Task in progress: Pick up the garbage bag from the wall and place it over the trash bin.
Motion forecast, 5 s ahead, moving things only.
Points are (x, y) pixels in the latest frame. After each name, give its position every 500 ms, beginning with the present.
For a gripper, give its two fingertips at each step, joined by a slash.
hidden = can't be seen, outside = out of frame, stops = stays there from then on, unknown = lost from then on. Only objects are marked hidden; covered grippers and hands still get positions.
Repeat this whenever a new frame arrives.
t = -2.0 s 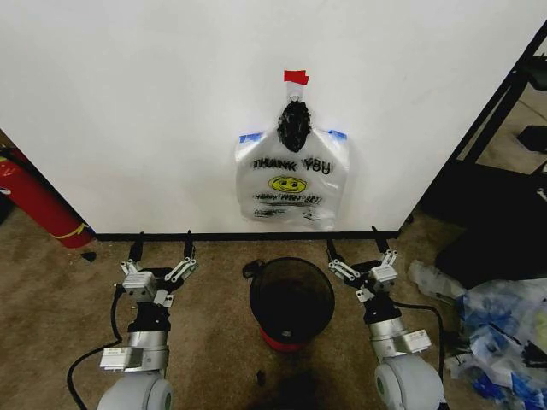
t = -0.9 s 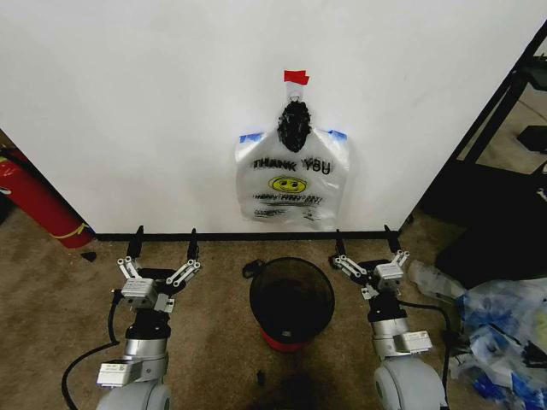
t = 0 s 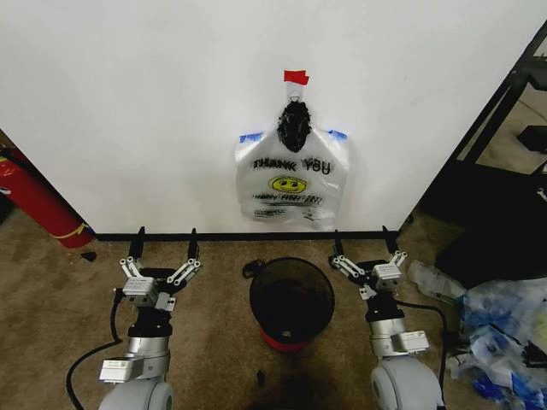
robot's left gripper: (144, 229)/(192, 230) (142, 229)/(189, 230) (140, 231)/(188, 232) (153, 232)/(199, 235) (150, 235)/(195, 237) (151, 236)/(195, 238) (151, 238)/(195, 239) stops
robot's right gripper: (380, 229)/(339, 234) (384, 230)/(343, 234) (383, 230)/(341, 234) (358, 205)/(324, 206) (316, 164)/(285, 167) (307, 143)/(279, 146) (308, 143)/(284, 145) (299, 141)/(290, 142) (300, 142)/(290, 143) (296, 139)/(293, 140) (298, 152)/(298, 152)

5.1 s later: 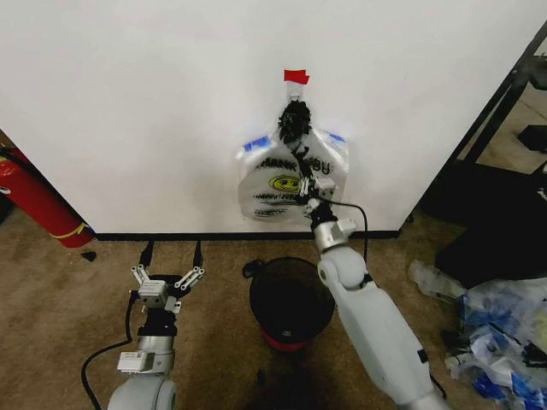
translucent smiley garbage bag with blue handles: (292, 179) (292, 179) (292, 186) (296, 194) (299, 201) (301, 206) (300, 205) (294, 195) (292, 189) stops
robot's left gripper: (154, 240)/(197, 241) (152, 239)/(197, 241) (149, 238)/(195, 241) (146, 237)/(192, 240) (141, 234)/(188, 236) (143, 234)/(189, 235) (143, 234)/(189, 236) (152, 233)/(198, 237) (154, 232)/(199, 236) (201, 228)/(240, 233) (259, 216)/(292, 226)
robot's right gripper: (300, 160)/(300, 160) (305, 198)/(305, 198) (313, 218)/(312, 218) (322, 244)/(322, 244) (324, 262)/(324, 262) (323, 274)/(323, 274) (329, 286)/(329, 286) (320, 248)/(318, 249) (326, 269)/(310, 283) (380, 218)/(342, 226) (423, 207)/(381, 208)

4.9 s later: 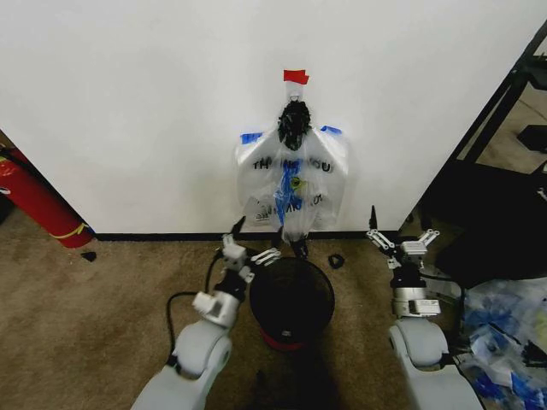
robot's left gripper: (248, 218)/(282, 228) (276, 209)/(306, 219) (275, 206)/(302, 215) (274, 200)/(289, 204) (280, 202)/(280, 202) (270, 200)/(270, 200) (257, 198)/(257, 198) (254, 199)/(254, 199) (250, 200)/(250, 200) (247, 202)/(247, 202) (247, 205)/(247, 205)
robot's right gripper: (417, 207)/(376, 209) (431, 210)/(388, 210) (428, 211)/(386, 212) (421, 212)/(379, 213) (418, 213)/(376, 214) (402, 211)/(363, 214) (360, 196)/(328, 211) (318, 190)/(293, 214) (301, 185)/(281, 209) (293, 189)/(284, 201) (298, 191)/(293, 197)

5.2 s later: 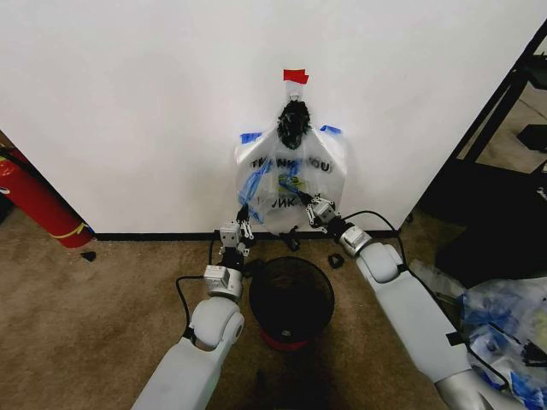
translucent smiley garbage bag with blue handles: (286, 189) (287, 192) (288, 195) (288, 201) (285, 210) (279, 223) (284, 238) (288, 253) (294, 261) (290, 268) (285, 281)
robot's left gripper: (247, 205)/(247, 205) (240, 207)/(240, 207) (216, 210)/(216, 210) (215, 220)/(215, 220) (215, 227)/(215, 227) (205, 230)/(205, 230) (192, 216)/(192, 216) (201, 227)/(202, 227) (216, 241)/(216, 241) (229, 257)/(229, 257) (235, 278)/(235, 278)
robot's right gripper: (298, 193)/(298, 194) (317, 186)/(317, 186) (349, 203)/(349, 203) (354, 235)/(354, 235) (341, 254)/(341, 254) (340, 265)/(340, 265) (371, 236)/(371, 236) (368, 238)/(368, 238) (368, 238)/(367, 238) (346, 270)/(345, 270) (343, 294)/(343, 294)

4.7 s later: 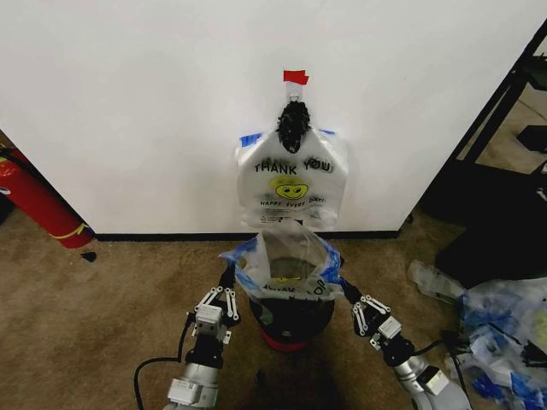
translucent smiley garbage bag with blue handles: (286, 272) (285, 288) (286, 306) (286, 313) (287, 316) (289, 316) (289, 315) (284, 319) stops
robot's left gripper: (233, 263)/(233, 263) (236, 290)/(236, 290) (227, 308)/(227, 308) (225, 319)/(225, 319) (222, 323)/(222, 324) (229, 323)/(229, 323) (228, 322)/(228, 322) (223, 324)/(223, 324) (220, 330)/(234, 340) (220, 336)/(247, 367) (204, 329)/(232, 363)
robot's right gripper: (342, 282)/(342, 282) (346, 312)/(346, 312) (350, 332)/(350, 332) (344, 342)/(343, 342) (339, 334)/(339, 334) (344, 327)/(344, 327) (348, 326)/(348, 326) (337, 320)/(337, 320) (357, 328)/(349, 342) (365, 332)/(360, 377) (370, 285)/(355, 328)

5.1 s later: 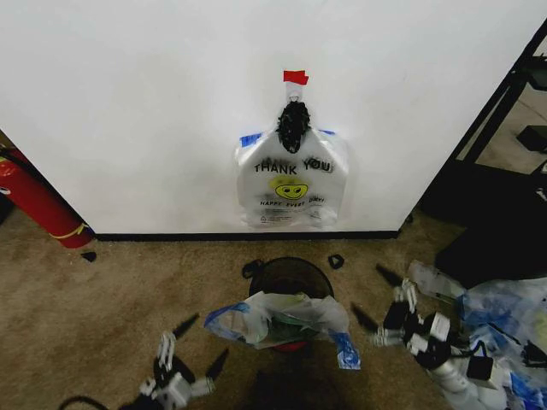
translucent smiley garbage bag with blue handles: (286, 322) (286, 322) (286, 322) (287, 322) (290, 319) (293, 317) (291, 306) (278, 294) (274, 300) (279, 304) (280, 313)
black mesh trash bin with red base: (291, 303) (291, 303) (291, 303) (292, 303) (293, 302) (294, 300) (281, 292) (261, 290) (254, 295) (260, 297) (262, 304)
robot's left gripper: (199, 320)/(228, 353) (197, 258)/(231, 282) (232, 249)/(259, 261) (262, 250)/(287, 265) (272, 261)/(292, 276) (273, 259)/(282, 264) (260, 259)/(261, 260) (229, 273)/(229, 273) (213, 284)/(214, 284) (223, 292)/(224, 291) (225, 297)/(225, 297)
robot's right gripper: (374, 274)/(356, 312) (401, 214)/(362, 230) (405, 213)/(366, 226) (420, 219)/(379, 230) (418, 223)/(376, 234) (418, 224)/(376, 235) (413, 222)/(372, 235) (405, 221)/(365, 235) (397, 223)/(358, 239) stops

